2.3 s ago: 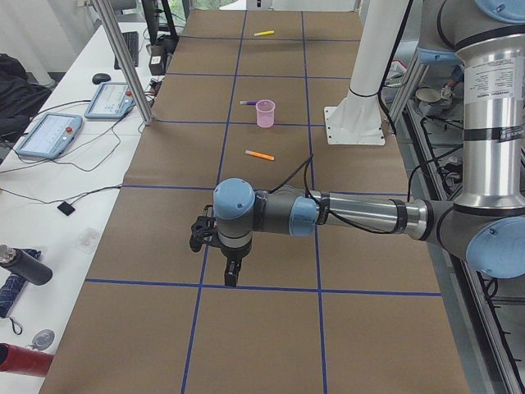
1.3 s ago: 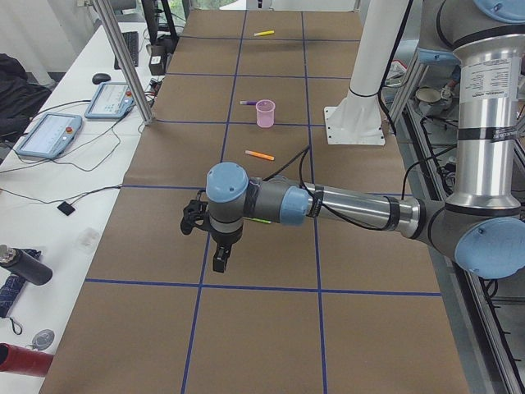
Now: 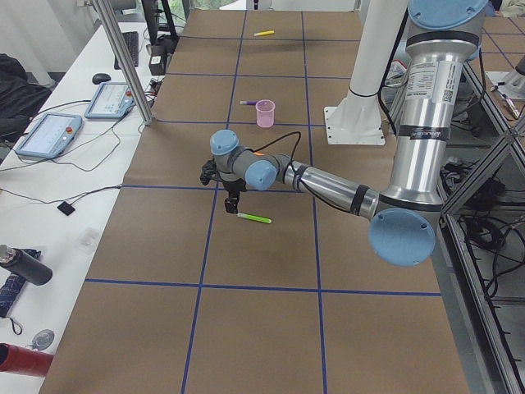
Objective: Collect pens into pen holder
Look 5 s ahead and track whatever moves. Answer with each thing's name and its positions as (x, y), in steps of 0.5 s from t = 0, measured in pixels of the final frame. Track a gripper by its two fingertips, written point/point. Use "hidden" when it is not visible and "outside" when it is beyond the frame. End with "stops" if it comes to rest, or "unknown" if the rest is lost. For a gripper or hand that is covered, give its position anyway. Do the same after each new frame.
green pen: (254, 218) (254, 218) (254, 218) (254, 218) (254, 218) (254, 218) (254, 218) (254, 218) (254, 216) (253, 210) (245, 199)
robot's left gripper: (236, 213)/(244, 193) (236, 220)/(243, 201) (236, 223)/(243, 206) (237, 221)/(242, 209) (239, 220)/(243, 210) (240, 221)/(243, 211) (240, 220)/(243, 212) (241, 220)/(244, 213) (242, 219)/(244, 214) (241, 211)/(243, 208) (227, 192)/(228, 189)

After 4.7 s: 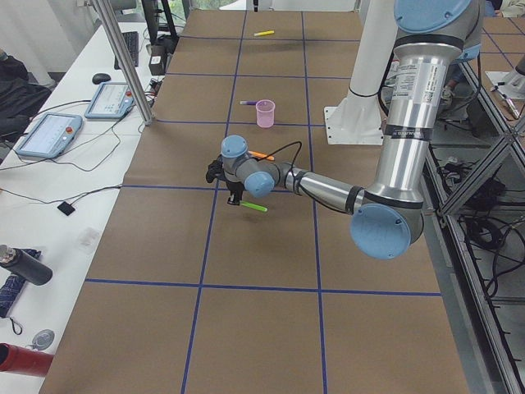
green pen: (250, 205) (242, 195) (234, 186) (232, 182) (231, 181) (231, 180) (230, 178) (228, 171) (225, 162) (222, 154) (221, 147)
robot's left gripper: (238, 204)/(239, 201) (223, 188)/(225, 185) (219, 182)/(221, 179) (218, 181)/(220, 177) (218, 180)/(220, 176) (217, 178)/(219, 175) (217, 177)/(218, 173) (211, 160)/(212, 157) (209, 154)/(211, 150) (209, 150)/(210, 147) (208, 148)/(209, 145)
robot's right gripper: (255, 13)/(255, 7) (258, 19)/(257, 13) (259, 26)/(256, 20) (259, 32)/(255, 25) (260, 34)/(257, 28) (261, 37)/(258, 32) stops

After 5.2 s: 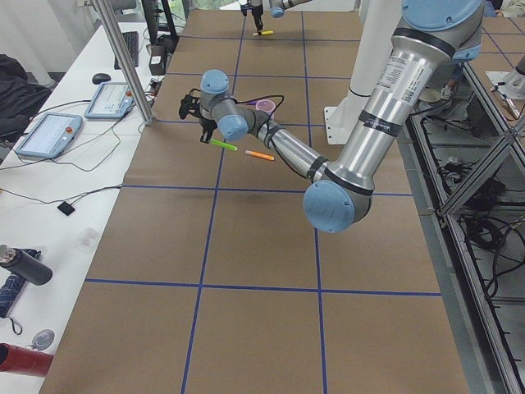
green pen: (220, 144) (227, 114) (242, 94) (251, 96) (257, 103) (262, 111) hidden hidden hidden hidden hidden
yellow pen: (263, 34) (257, 30) (251, 28) (247, 25) (244, 22) (241, 18) (239, 17) (236, 18) (233, 19) (234, 38) (233, 46)
robot's left gripper: (207, 142)/(208, 139) (209, 112)/(210, 109) (228, 87)/(229, 84) (243, 89)/(243, 86) (247, 97)/(248, 94) (249, 100)/(251, 95) (249, 99)/(254, 83) (238, 110)/(244, 94) (240, 129)/(245, 114) (246, 144)/(251, 130) (246, 152)/(251, 138)
robot's right gripper: (259, 36)/(258, 35) (253, 32)/(252, 31) (246, 30)/(245, 29) (241, 25)/(240, 24) (238, 22)/(238, 21) (237, 20)/(236, 19) (232, 13)/(231, 12) (229, 8)/(229, 8) (227, 19)/(226, 19) (229, 37)/(228, 37) (228, 44)/(227, 43)

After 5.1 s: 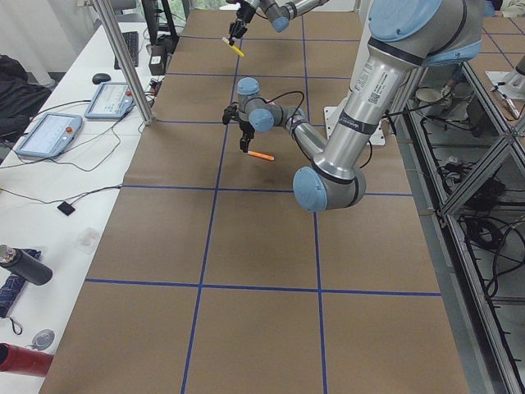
yellow pen: (233, 47) (235, 51) (238, 55) (240, 59) (241, 63) (242, 66) stops
robot's left gripper: (246, 152)/(252, 139) (248, 154)/(253, 142) (250, 156)/(255, 146) (251, 156)/(255, 148) (251, 157)/(255, 149) stops
robot's right gripper: (229, 45)/(227, 44) (232, 50)/(230, 49) (234, 53)/(232, 53) (234, 55)/(233, 55) (236, 60)/(235, 60) (238, 64)/(236, 63) stops

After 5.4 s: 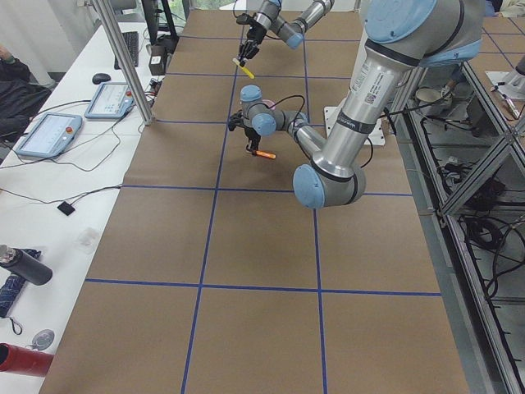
orange pen: (262, 154) (253, 145) (244, 136) (237, 134) (234, 131) (232, 128) (231, 113) (230, 97) (234, 84) (244, 79) (252, 80)
yellow pen: (244, 69) hidden hidden hidden hidden hidden hidden hidden (264, 112) stops
robot's left gripper: (255, 155)/(256, 152) (249, 145)/(251, 143) (236, 137)/(237, 135) (227, 134)/(228, 132) (226, 134)/(227, 132) (224, 131)/(225, 128) (218, 111)/(220, 108) (219, 93)/(220, 90) (221, 84)/(223, 80) (232, 76)/(233, 72) (256, 80)/(257, 77)
robot's right gripper: (239, 66)/(237, 66) (239, 66)/(237, 65) (241, 74)/(239, 74) (248, 87)/(246, 86) (252, 97)/(250, 96) (258, 99)/(251, 95) (254, 91)/(247, 84) (246, 79)/(245, 72) (244, 89)/(247, 81) (243, 97)/(247, 88) (245, 101)/(248, 91)

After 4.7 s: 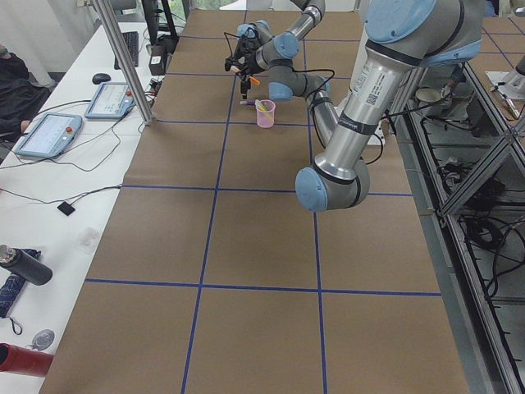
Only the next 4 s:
orange pen: (248, 77) (255, 82) (262, 87) (262, 92) (261, 98) (259, 105) (260, 108) (261, 112) (262, 115)
robot's left gripper: (240, 75)/(241, 71) (257, 83)/(259, 80) (257, 82)/(259, 79) (253, 86)/(254, 83) (248, 87)/(250, 84) (244, 95)/(245, 92) (245, 99)/(247, 96) (249, 101)/(251, 98) (249, 104)/(254, 95)

